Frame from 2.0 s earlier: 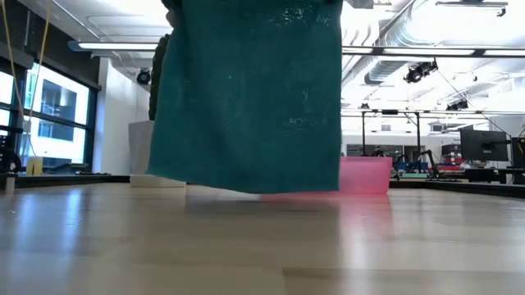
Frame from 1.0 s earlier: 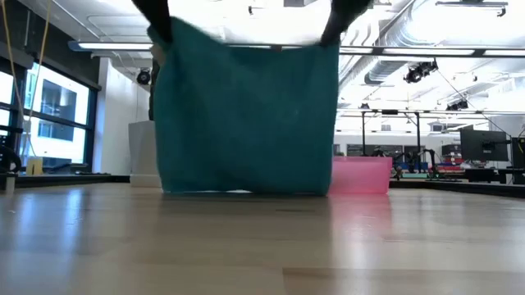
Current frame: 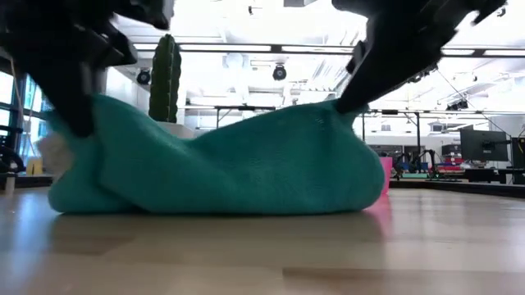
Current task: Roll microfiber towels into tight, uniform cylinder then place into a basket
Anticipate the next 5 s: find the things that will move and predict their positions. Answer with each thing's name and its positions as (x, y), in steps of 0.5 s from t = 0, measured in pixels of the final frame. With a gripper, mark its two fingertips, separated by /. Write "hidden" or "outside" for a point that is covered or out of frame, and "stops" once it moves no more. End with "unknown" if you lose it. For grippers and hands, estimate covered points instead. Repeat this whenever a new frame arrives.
teal microfiber towel: (225, 166) (227, 173) (225, 182) (222, 187) (223, 187) (223, 188) (223, 188) (223, 188) (223, 189) (225, 191) (229, 192)
robot's left gripper: (89, 120)/(89, 120) (132, 137)/(132, 137) (139, 158)/(139, 158) (139, 162)/(139, 162) (152, 157)/(152, 157) (159, 156)/(159, 156) (155, 158)/(155, 158) (156, 158)/(156, 158) (157, 158)/(157, 158) (150, 147)/(148, 153) (150, 152)/(144, 157)
robot's right gripper: (340, 109)/(340, 109) (322, 140)/(322, 140) (313, 145)/(313, 145) (317, 181)/(317, 181) (312, 175)/(312, 175) (317, 177)/(318, 177) (315, 167)/(318, 164) (301, 163)/(305, 162) (319, 193)/(323, 191) (319, 193)/(324, 192) (319, 194)/(319, 189)

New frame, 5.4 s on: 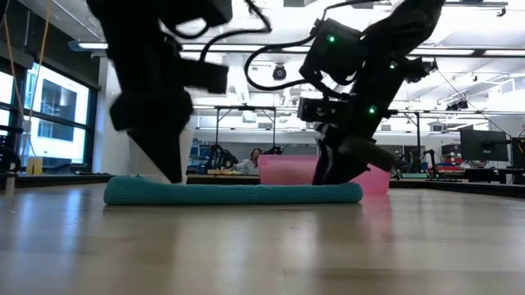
teal microfiber towel: (232, 193) (242, 196) (259, 197) (262, 197) (260, 197) (254, 197) (252, 198) (250, 198) (249, 198) (253, 199) (258, 202)
robot's left gripper: (178, 163)/(179, 168) (152, 180)/(152, 188) (185, 173)/(183, 181) (210, 104)/(218, 98) (229, 61)/(240, 48) outside outside outside outside outside outside
robot's right gripper: (319, 194)/(314, 186) (334, 200)/(334, 200) (307, 162)/(303, 164) (335, 170)/(324, 164) (343, 187)/(336, 185) (328, 206)/(327, 205) (277, 150)/(278, 155) (289, 150)/(281, 143) (267, 175)/(260, 171) (249, 196)/(246, 194) (269, 207)/(279, 212)

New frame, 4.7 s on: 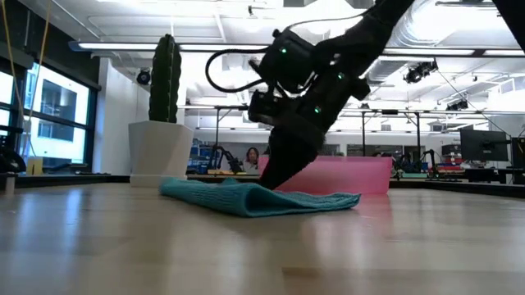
teal microfiber towel: (257, 199) (259, 203) (260, 203) (260, 203) (261, 203) (268, 204) (270, 204) (270, 203) (269, 203) (268, 202) (261, 196)
robot's left gripper: outside outside outside (176, 90)/(158, 86) (192, 163)/(169, 174) (206, 194)/(184, 207) (197, 197)/(182, 208) (189, 203)/(186, 206) (190, 203)/(187, 205) (194, 200)/(191, 202) (191, 183)/(190, 183)
robot's right gripper: (261, 201)/(261, 200) (266, 189)/(274, 196) (341, 169)/(333, 173) (403, 197)/(387, 194) (373, 193)/(353, 186) (371, 196)/(351, 189) (375, 198)/(348, 184) (382, 219)/(350, 201) (377, 223)/(353, 209) (369, 217)/(368, 217) (347, 197)/(347, 197)

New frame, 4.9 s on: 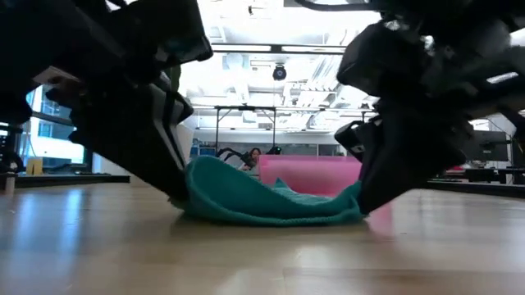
teal microfiber towel: (266, 197) (251, 193) (249, 192) (252, 193) (255, 200) (255, 199) (255, 199) (256, 201) (258, 201) (259, 199) (259, 193)
robot's left gripper: (194, 181)/(193, 182) (182, 179)/(182, 179) (152, 187)/(153, 186) (229, 131)/(231, 129) (193, 197)/(195, 197) (194, 199)/(195, 198) (198, 197)/(199, 196) (199, 196)/(201, 196) (206, 193)/(208, 192) (211, 177)/(212, 176) (225, 108)/(226, 106)
robot's right gripper: (358, 209)/(358, 209) (334, 189)/(334, 189) (323, 191)/(323, 191) (324, 194)/(324, 194) (325, 195)/(325, 195) (347, 110)/(336, 120) (329, 184)/(315, 175) (333, 209)/(316, 193) (337, 217)/(325, 208) (334, 217)/(333, 217) (333, 206)/(333, 206)

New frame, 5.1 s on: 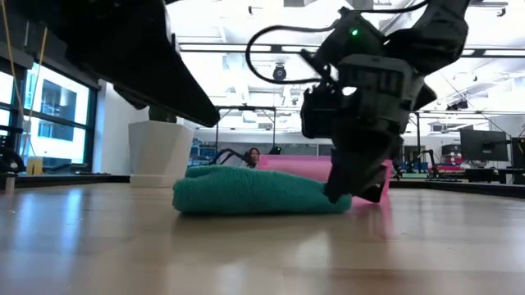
teal microfiber towel: (259, 193) (255, 188) (254, 188) (253, 191) (250, 194) stops
robot's left gripper: (223, 104)/(224, 103) (234, 125)/(234, 126) (245, 134)/(246, 135) (234, 167)/(234, 168) (206, 187)/(206, 188) (201, 192)/(201, 193) (203, 193)/(203, 194) stops
robot's right gripper: (328, 203)/(328, 203) (316, 194)/(316, 194) (313, 195)/(313, 195) (313, 195)/(313, 195) (310, 194)/(310, 196) (305, 139)/(300, 151) (303, 139)/(288, 136) (296, 180)/(286, 174) (307, 190)/(295, 184) (311, 212)/(300, 206) (311, 213)/(307, 211)

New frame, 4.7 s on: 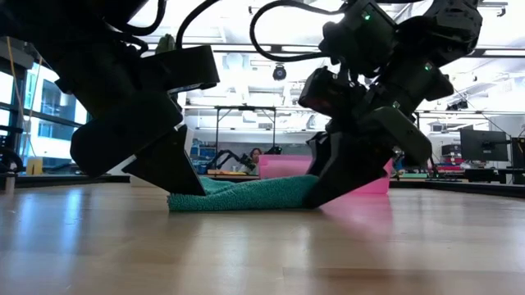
teal microfiber towel: (246, 193) (248, 192) (248, 191) (250, 194) (256, 194) (259, 196) (262, 197) (271, 193) (278, 189) (278, 188) (282, 190)
robot's left gripper: (205, 193)/(205, 194) (205, 193)/(205, 194) (205, 193)/(206, 194) (211, 192)/(211, 193) (219, 191)/(220, 191) (219, 191)/(220, 192) (220, 190)/(221, 191) (267, 113)/(268, 112) (267, 114)/(267, 114) (252, 173)/(252, 174) (261, 164)/(262, 165)
robot's right gripper: (312, 212)/(302, 208) (312, 208)/(303, 204) (328, 167)/(308, 160) (313, 201)/(293, 184) (304, 189)/(285, 171) (309, 205)/(294, 191) (321, 212)/(314, 208) (337, 210)/(337, 211) (326, 199)/(327, 200) stops

